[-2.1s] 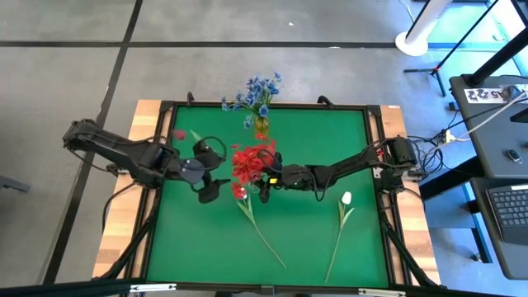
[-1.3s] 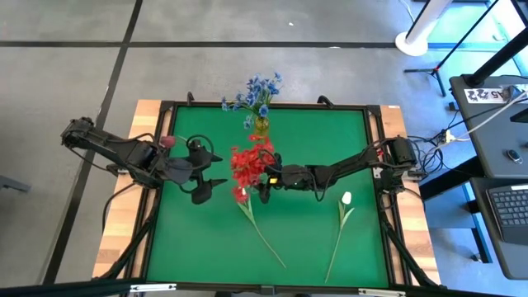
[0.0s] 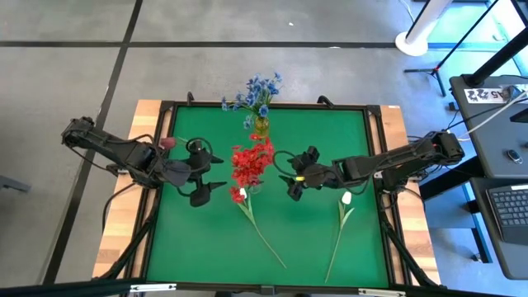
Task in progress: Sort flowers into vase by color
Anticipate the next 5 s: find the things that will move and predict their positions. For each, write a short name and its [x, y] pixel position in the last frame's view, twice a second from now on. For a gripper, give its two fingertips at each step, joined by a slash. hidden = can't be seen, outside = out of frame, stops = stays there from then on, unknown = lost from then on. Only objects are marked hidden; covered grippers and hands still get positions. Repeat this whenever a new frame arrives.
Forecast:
dark pink tulip: [188, 154] [186, 151] [186, 166] [192, 184] [206, 195] [214, 203] [219, 211] [219, 212] [218, 211] [216, 207] [217, 203]
robot's left gripper: [223, 163]/[226, 183] [218, 168]/[218, 190] [211, 191]/[205, 215] [217, 210]/[210, 234] [228, 220]/[222, 244] [237, 229]/[229, 254] [241, 233]/[234, 258] [237, 235]/[229, 259] [236, 234]/[229, 258] [237, 229]/[232, 253] [240, 220]/[238, 245]
robot's right gripper: [280, 176]/[288, 161] [280, 175]/[287, 161] [277, 176]/[285, 162] [276, 198]/[283, 182] [255, 219]/[261, 205] [245, 215]/[250, 202] [238, 225]/[242, 210] stops

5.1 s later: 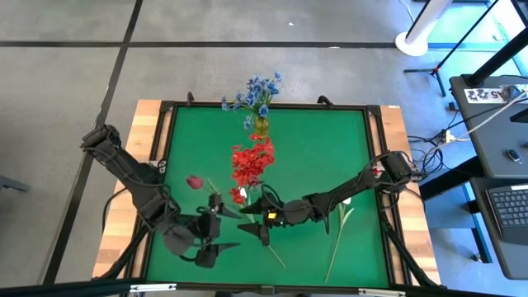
dark pink tulip: [218, 202] [219, 203] [215, 206] [217, 201] [220, 202] [243, 188] [280, 159] [261, 145] [250, 147] [248, 150] [249, 151]
robot's left gripper: [241, 219]/[239, 244] [241, 221]/[238, 246] [238, 224]/[235, 248] [220, 252]/[210, 277] [210, 245]/[203, 271] [208, 218]/[208, 243] [214, 205]/[218, 228] [224, 192]/[230, 213] stops
robot's right gripper: [237, 225]/[240, 211] [238, 220]/[239, 213] [238, 216]/[239, 215] [239, 213]/[239, 213] [237, 215]/[237, 215] [260, 197]/[260, 197] [277, 173]/[277, 173] [265, 155]/[265, 155] [253, 161]/[253, 161] [250, 169]/[250, 168] [251, 174]/[251, 171]

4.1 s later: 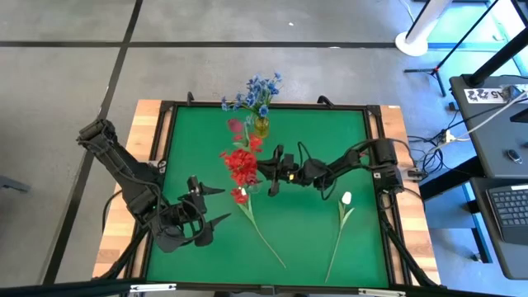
white tulip: [340, 229] [340, 229] [340, 229] [340, 229] [340, 229] [340, 229] [340, 229] [340, 229] [340, 227] [335, 208] [330, 162]
robot's left gripper: [225, 192]/[230, 214] [225, 192]/[230, 214] [225, 193]/[230, 215] [226, 190]/[231, 212] [220, 188]/[226, 209] [221, 206]/[224, 224] [222, 207]/[225, 226] [222, 207]/[225, 226] [222, 207]/[225, 226] [222, 207]/[225, 226] [226, 208]/[224, 230]
robot's right gripper: [252, 162]/[252, 162] [249, 171]/[249, 170] [255, 174]/[255, 171] [259, 179]/[260, 172] [285, 176]/[288, 168] [317, 202]/[322, 195] [338, 225]/[346, 221] [335, 233]/[346, 230] [339, 232]/[345, 231] [338, 215]/[338, 215] [325, 161]/[326, 161]

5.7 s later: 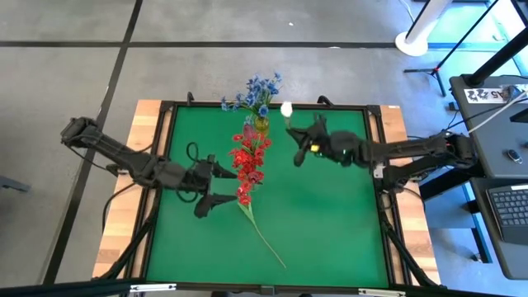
white tulip: [290, 130] [293, 97] [280, 92] [269, 98] [267, 103] [269, 112] [270, 116] stops
robot's left gripper: [237, 178]/[236, 198] [225, 148]/[227, 166] [222, 140]/[224, 156] [222, 140]/[225, 155] [222, 140]/[225, 154] [221, 138]/[225, 152] [221, 138]/[224, 152] [221, 138]/[225, 153] [221, 140]/[225, 152] [220, 145]/[224, 155] [219, 147]/[224, 157]
robot's right gripper: [287, 129]/[287, 129] [288, 102]/[288, 102] [276, 92]/[276, 92] [268, 96]/[268, 96] [265, 103]/[266, 102] [265, 112]/[267, 107] [273, 120]/[278, 107] [279, 153]/[281, 139] [267, 207]/[272, 192] [251, 226]/[259, 212] [253, 222]/[263, 209]

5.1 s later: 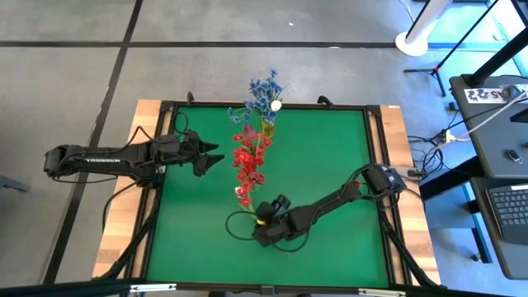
white tulip: [259, 220] [265, 214] [270, 219] [269, 197] [267, 169] [264, 142] [294, 87] [289, 79] [276, 78] [273, 82] [270, 86]
robot's right gripper: [255, 220]/[265, 207] [263, 214]/[269, 204] [268, 216]/[269, 216] [278, 230]/[278, 229] [265, 208]/[265, 208] [258, 154]/[258, 154] [291, 95]/[291, 95] [287, 83]/[287, 83] [275, 83]/[275, 83] [273, 87]/[273, 87] [269, 91]/[269, 91]

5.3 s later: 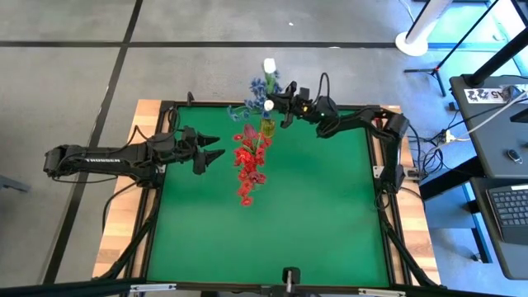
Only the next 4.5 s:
white tulip: [268, 116] [269, 114] [270, 115] [271, 122] [269, 120] [272, 120] [275, 123] [278, 122] [276, 118] [276, 117]
white tulip: [269, 88] [271, 86] [265, 88] [260, 98] [260, 100] [267, 101] [276, 102] [285, 103] [288, 105] [288, 111]
robot's right gripper: [268, 94]/[268, 94] [269, 89]/[269, 89] [266, 91]/[266, 91] [260, 102]/[260, 102] [262, 105]/[262, 105] [265, 110]/[265, 109] [270, 112]/[272, 103] [277, 115]/[280, 103] [281, 110]/[285, 97] [292, 102]/[297, 88]

